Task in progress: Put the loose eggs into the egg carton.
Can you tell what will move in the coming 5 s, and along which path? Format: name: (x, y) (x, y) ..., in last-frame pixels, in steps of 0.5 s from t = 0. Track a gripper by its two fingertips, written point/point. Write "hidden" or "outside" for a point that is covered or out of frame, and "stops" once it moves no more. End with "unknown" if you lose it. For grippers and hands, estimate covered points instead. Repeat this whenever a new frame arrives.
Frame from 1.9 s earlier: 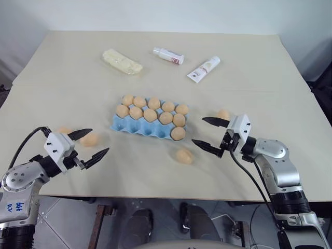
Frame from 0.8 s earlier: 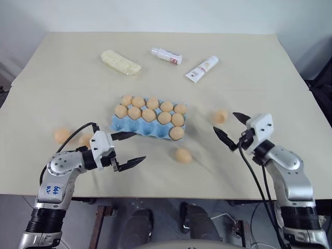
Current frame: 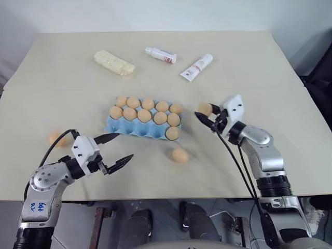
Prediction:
brown egg: (205, 110) (161, 123) (160, 131) (157, 130) (158, 129) (158, 129) (154, 130) (153, 130) (153, 130) (156, 130) (157, 130)
brown egg: (180, 156) (179, 156) (182, 157) (180, 155) (181, 155) (181, 152) (159, 126) (141, 127) (138, 129) (142, 129) (142, 129)
brown egg: (57, 139) (55, 141) (59, 137) (57, 139) (58, 138) (58, 138) (53, 141) (51, 142) (50, 142) (54, 140) (55, 140)
left gripper: (120, 133)/(134, 154) (108, 141)/(123, 159) (111, 139)/(126, 157) (129, 133)/(140, 154) (120, 138)/(132, 158) (110, 140)/(124, 159) (97, 139)/(114, 156) (93, 140)/(111, 156) (79, 142)/(99, 157) (51, 163)/(76, 171) (75, 135)/(98, 144)
right gripper: (209, 104)/(195, 112) (162, 115)/(152, 129) (173, 108)/(163, 131) (244, 137)/(229, 155) (197, 140)/(187, 161) (173, 141)/(168, 158) (147, 118)/(143, 130) (132, 107)/(123, 128) (173, 121)/(167, 147) (190, 128)/(185, 155) (188, 137)/(184, 164)

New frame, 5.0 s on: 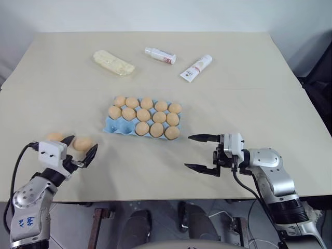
brown egg: (83, 144) (87, 146) hidden hidden (77, 134) (76, 134) (74, 134) (77, 133) (84, 132) (117, 120) (128, 125)
brown egg: (55, 140) (58, 138) (55, 139) (55, 139) hidden hidden hidden hidden (49, 138) (44, 137) (43, 138)
left gripper: (75, 135)/(98, 144) (81, 140)/(99, 144) (114, 120)/(127, 129) (110, 112)/(126, 125) (85, 120)/(107, 132) (75, 125)/(98, 134) (70, 122)/(93, 128) (73, 121)/(95, 127) (83, 122)/(96, 125) (119, 109)/(129, 117) (114, 116)/(130, 128)
right gripper: (188, 137)/(184, 164) (189, 135)/(184, 161) (190, 134)/(183, 159) (190, 135)/(183, 160) (187, 136)/(181, 161) (186, 136)/(179, 161) (186, 136)/(179, 160) stops

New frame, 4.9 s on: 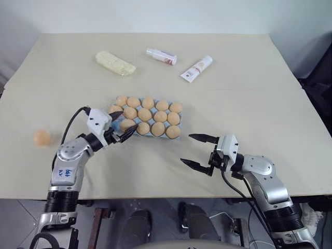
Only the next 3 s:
brown egg: (42, 138) (44, 138) (47, 137) (48, 138) (49, 140) (76, 133) (106, 127)
left gripper: (123, 112)/(138, 125) (75, 136)/(97, 141) (27, 161)/(56, 158) (26, 147)/(51, 144) (46, 132)/(60, 131) (62, 125)/(78, 131) (77, 119)/(95, 134)
right gripper: (188, 135)/(180, 159) (181, 131)/(174, 157) (173, 127)/(169, 155) (172, 127)/(168, 156) (172, 129)/(168, 157) (178, 130)/(172, 156) (185, 131)/(178, 156)

